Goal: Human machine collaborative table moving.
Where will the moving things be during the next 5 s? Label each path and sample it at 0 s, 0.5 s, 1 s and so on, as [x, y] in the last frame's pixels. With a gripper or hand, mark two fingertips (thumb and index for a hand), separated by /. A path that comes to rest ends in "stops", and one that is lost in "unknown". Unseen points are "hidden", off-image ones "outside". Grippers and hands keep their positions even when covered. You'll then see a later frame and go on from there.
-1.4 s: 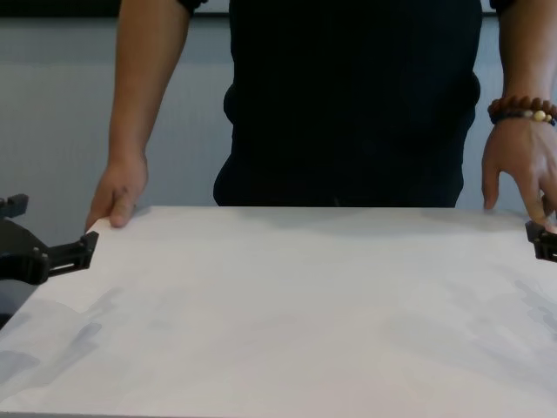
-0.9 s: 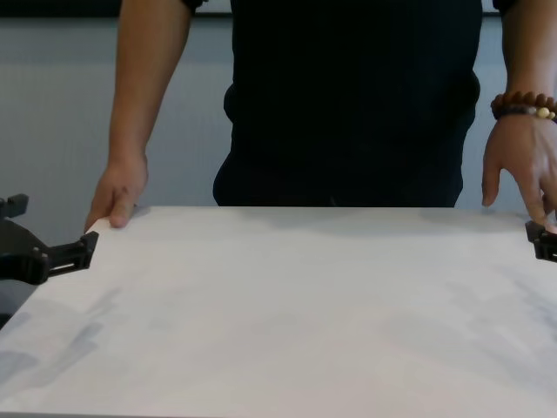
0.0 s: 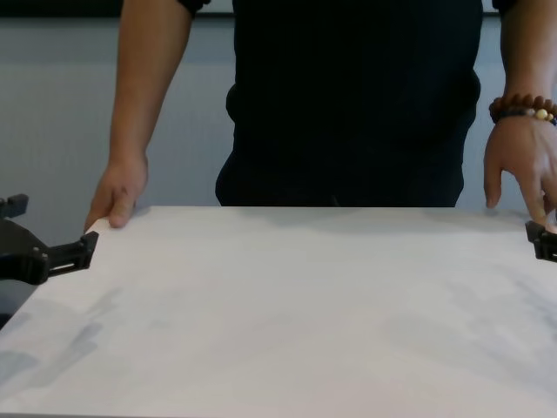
left gripper: [94, 237]/[24, 200] [96, 236]/[26, 199] [98, 235]/[28, 198] [91, 229]/[20, 185] [67, 238]/[0, 185] outside outside outside outside outside [27, 374]/[22, 416]
right gripper: [529, 226]/[555, 193] [529, 226]/[555, 193] [528, 226]/[555, 193] [525, 242]/[555, 205] [531, 273]/[555, 231] [538, 350]/[555, 308] [550, 404]/[555, 374] outside outside outside outside
hand on the right: [491, 206]/[549, 230] [497, 204]/[550, 230] [503, 203]/[550, 230] [516, 206]/[552, 231] [535, 217]/[555, 231] [544, 231]/[555, 235] [543, 231]/[555, 235] stops

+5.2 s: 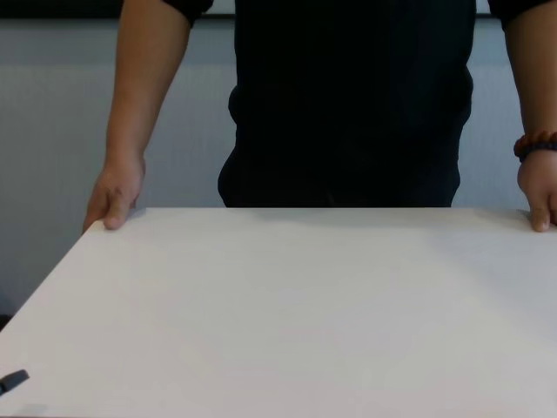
left gripper: [27, 374]/[22, 416] [39, 375]/[33, 416] [50, 377]/[45, 416] [60, 371]/[56, 416] [68, 355]/[66, 416] [82, 349]/[81, 416] [90, 349]/[89, 416] stops
hand on the left: [111, 225]/[84, 234] [111, 225]/[85, 234] [111, 225]/[85, 234] [111, 226]/[86, 233] [109, 226]/[89, 231] [104, 226]/[110, 228] [104, 226]/[112, 229] [104, 225]/[113, 229] [99, 223]/[109, 227] stops
hand on the right: [540, 228]/[555, 232] [541, 229]/[555, 233] [542, 231]/[555, 234] [545, 233]/[555, 235] [551, 235]/[555, 237] [555, 239]/[555, 243] [555, 247]/[555, 249] [555, 255]/[555, 257] stops

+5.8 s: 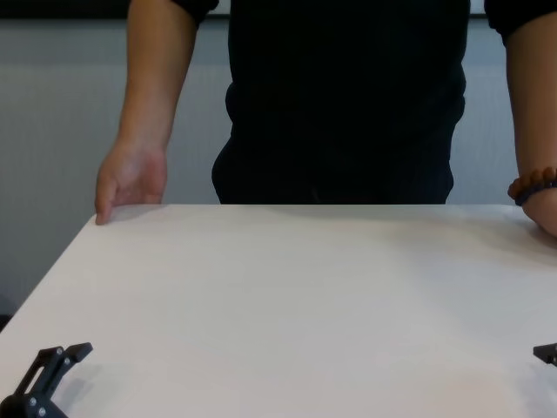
left gripper: [91, 347]/[92, 416] [91, 347]/[92, 416] [91, 347]/[92, 416] [91, 347]/[92, 416] [91, 347]/[92, 416] [91, 347]/[92, 416] [91, 347]/[92, 416] [91, 347]/[92, 416] [94, 353]/[97, 412] [98, 360]/[101, 407] [103, 368]/[106, 395]
hand on the right: [555, 259]/[555, 263] [555, 259]/[555, 263] [555, 259]/[555, 262] [555, 261]/[555, 265] [555, 265]/[555, 268] [555, 268]/[555, 272] stops

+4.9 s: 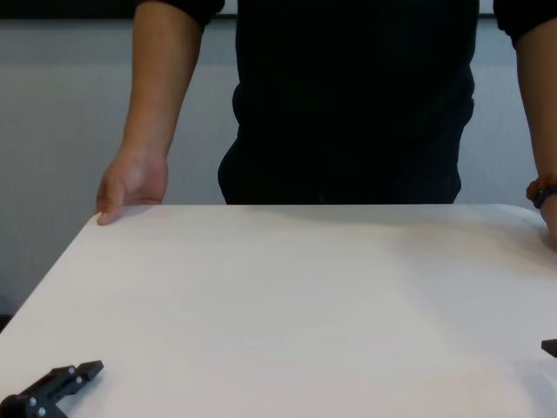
white table: [310, 312] [310, 312] [310, 312] [310, 312] [310, 312] [310, 312] [310, 312] [310, 312] [310, 311] [309, 304] [308, 285]
left gripper: [101, 365]/[104, 402] [103, 370]/[107, 391] [104, 371]/[107, 390] [104, 371]/[107, 390] [104, 371]/[107, 390] [104, 371]/[107, 390] [104, 371]/[107, 390] [104, 371]/[107, 390] [103, 366]/[107, 385] [100, 353]/[105, 373] [106, 327]/[111, 347]
right gripper: [542, 345]/[540, 416] [542, 345]/[540, 416] [542, 346]/[540, 416] [541, 354]/[538, 407] [540, 364]/[536, 396] [540, 366]/[536, 392] [540, 369]/[535, 388] [540, 369]/[535, 388] [536, 365]/[532, 384] [531, 351]/[528, 371] [533, 327]/[529, 347]
hand on the left: [102, 222]/[104, 225] [103, 221]/[103, 225] [103, 221]/[103, 225] [89, 228]/[83, 239] [75, 237]/[63, 253] [75, 244]/[60, 255] [76, 252]/[57, 258] [78, 252]/[57, 258] [81, 250]/[58, 256] [82, 243]/[58, 247] [89, 222]/[62, 228]
hand on the right: [555, 270]/[555, 273] [555, 270]/[555, 273] [555, 270]/[555, 273] [555, 270]/[555, 273] [555, 269]/[555, 273] [555, 267]/[555, 271] [555, 265]/[555, 268] [555, 265]/[555, 268] [555, 262]/[555, 266] [555, 250]/[555, 254] [555, 229]/[555, 233]

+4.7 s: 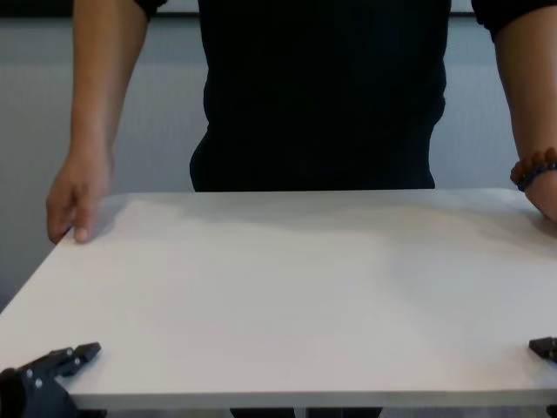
white table: [308, 300] [308, 275] [310, 263] [312, 251] [310, 244] [309, 242] [307, 243] [305, 243] [302, 244] [299, 246] [298, 247]
left gripper: [98, 347]/[104, 367] [111, 313]/[116, 334] [123, 298]/[127, 318] [135, 280]/[139, 300] [164, 278]/[168, 298] [174, 279]/[177, 298] [173, 281]/[177, 300] [173, 283]/[177, 302] stops
right gripper: [530, 344]/[527, 364] [534, 315]/[530, 335] [534, 305]/[530, 325] [529, 293]/[526, 313] [509, 280]/[506, 300] [500, 271]/[497, 290] [490, 268]/[488, 287] [486, 266]/[483, 286] [482, 267]/[480, 286] [478, 270]/[475, 290] [475, 273]/[473, 292]
hand on the left: [82, 239]/[57, 243] [93, 212]/[66, 218] [107, 197]/[78, 205] [112, 185]/[84, 192] [117, 186]/[87, 194] [117, 192]/[86, 200] [110, 195]/[80, 203] [108, 197]/[77, 205] [105, 199]/[74, 206] [102, 200]/[70, 206] [101, 201]/[69, 206]
hand on the right: [555, 244]/[555, 247] [555, 219]/[555, 223] [555, 213]/[555, 218] [555, 210]/[555, 214] [555, 195]/[555, 200] [549, 196]/[553, 202] [533, 203]/[545, 209] [525, 204]/[538, 210] [519, 207]/[531, 212] [512, 210]/[525, 215] [510, 212]/[522, 218]

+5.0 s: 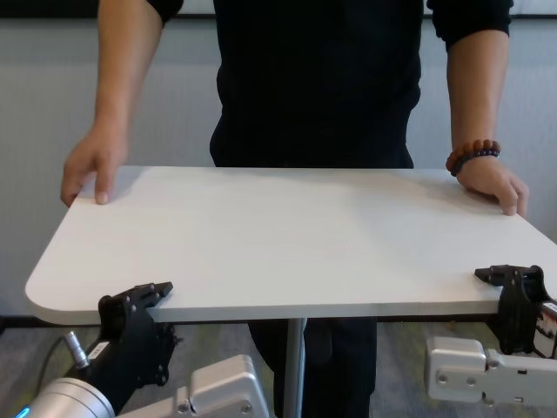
white table: [298, 247] [301, 246] [302, 246] [312, 246] [330, 246] [335, 246] stops
left gripper: [171, 286]/[174, 305] [170, 284]/[173, 303] [170, 284]/[173, 304] [184, 286]/[187, 305] [208, 287]/[210, 305] [212, 289]/[214, 307] [211, 289]/[213, 308] [209, 289]/[210, 307] [204, 288]/[206, 307] stops
right gripper: [475, 273]/[473, 292] [468, 273]/[466, 292] [466, 273]/[464, 292] [467, 272]/[465, 291] [470, 272]/[467, 291] [467, 274]/[464, 293] stops
hand on the left: [101, 201]/[69, 206] [104, 199]/[72, 204] [106, 200]/[74, 205] [119, 202]/[87, 207] [139, 205]/[109, 210] [149, 206]/[120, 210] stops
hand on the right: [510, 212]/[522, 218] [517, 211]/[529, 216] [519, 211]/[531, 216] [529, 209]/[540, 214] [546, 206]/[554, 211] [553, 207]/[555, 211] stops

